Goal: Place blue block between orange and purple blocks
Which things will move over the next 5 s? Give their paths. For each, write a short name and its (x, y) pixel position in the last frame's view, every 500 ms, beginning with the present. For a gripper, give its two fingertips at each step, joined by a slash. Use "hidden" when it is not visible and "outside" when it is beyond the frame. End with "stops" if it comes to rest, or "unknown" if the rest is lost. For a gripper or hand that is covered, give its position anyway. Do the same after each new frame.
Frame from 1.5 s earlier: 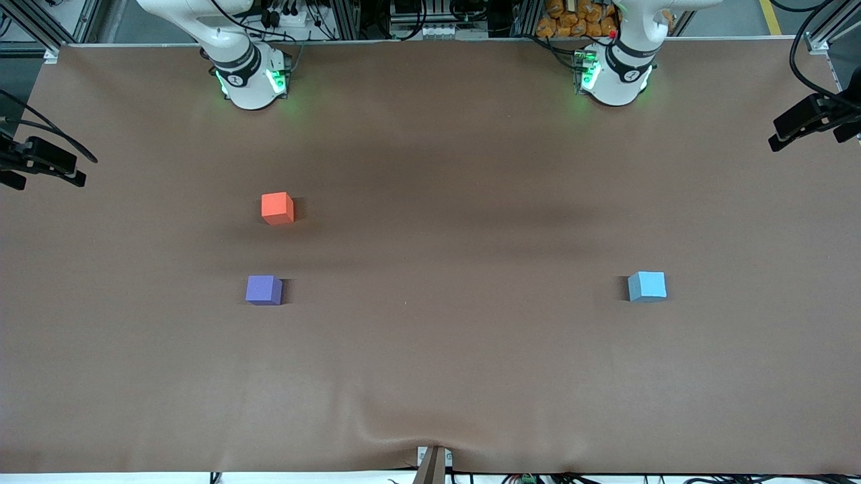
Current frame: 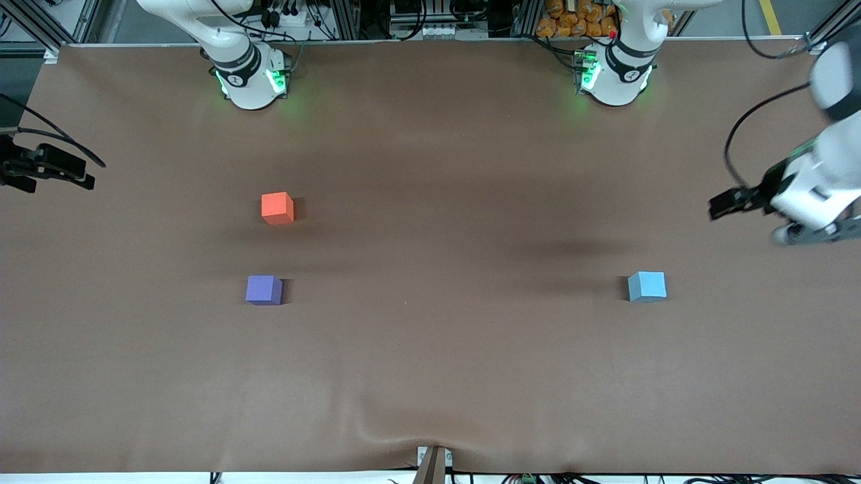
light blue block: (647, 286) (647, 286) (647, 286) (647, 286) (637, 287) (609, 287) (582, 288) (526, 284) (459, 278) hidden hidden
robot's left gripper: (714, 215)/(762, 209) (674, 249)/(716, 245) (654, 276)/(692, 273) (646, 282)/(683, 280) (636, 287)/(671, 285) (632, 289)/(653, 289) (586, 291)/(607, 294) (512, 280)/(535, 282) (448, 272)/(470, 272) (402, 245)/(423, 246) (389, 237)/(419, 239)
robot's right gripper: (38, 188)/(92, 184) (37, 189)/(91, 186) (36, 189)/(90, 186) (36, 189)/(90, 186) (36, 189)/(90, 185) (36, 189)/(90, 185) (36, 189)/(90, 186) (36, 189)/(90, 186) (76, 205)/(127, 199) (156, 236)/(199, 227) (204, 242)/(248, 234)

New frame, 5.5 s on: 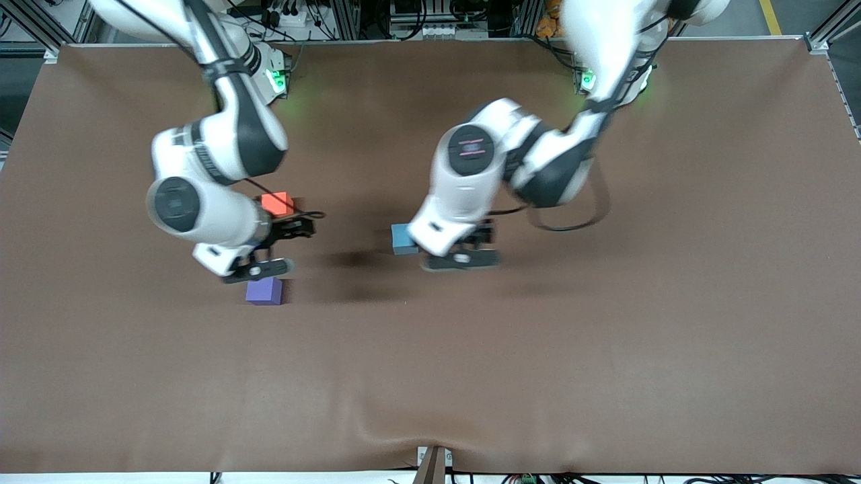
light blue block: (405, 238) (405, 238) (405, 238) (405, 238) (397, 243) (332, 248) (274, 241) (264, 241) (267, 248) stops
robot's left gripper: (431, 249)/(473, 246) (600, 239)/(651, 226) (711, 215)/(766, 202) (753, 202)/(810, 193) (761, 199)/(817, 189) (755, 190)/(810, 180) (753, 187)/(808, 177) (754, 192)/(810, 182) (752, 195)/(807, 186) stops
robot's right gripper: (269, 241)/(308, 233) (351, 241)/(387, 231) (382, 241)/(417, 233) (386, 246)/(420, 239) (394, 242)/(414, 241) (317, 253)/(338, 255) (261, 243)/(281, 243) (249, 242)/(268, 243) (254, 250)/(273, 250) (261, 252)/(280, 252) (247, 252)/(281, 252)

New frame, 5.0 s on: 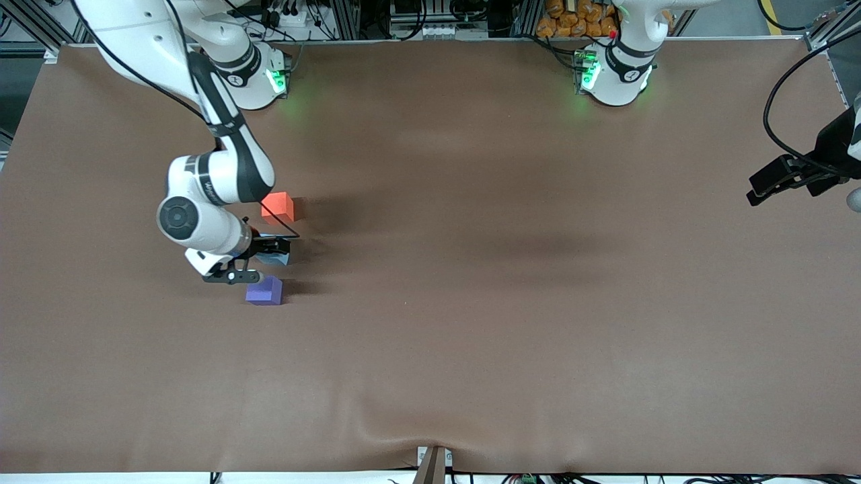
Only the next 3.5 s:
robot's left gripper: (753, 201)/(808, 192) (753, 202)/(808, 192) (756, 201)/(811, 191) (767, 199)/(822, 188) (766, 198)/(822, 187) (767, 188)/(823, 177) (764, 161)/(820, 150) (742, 156)/(800, 148)
robot's right gripper: (249, 251)/(283, 251) (230, 262)/(268, 261) (248, 262)/(288, 256) (106, 235)/(150, 231) (52, 164)/(103, 163) (23, 150)/(77, 151) (19, 144)/(77, 144) (18, 143)/(76, 144)

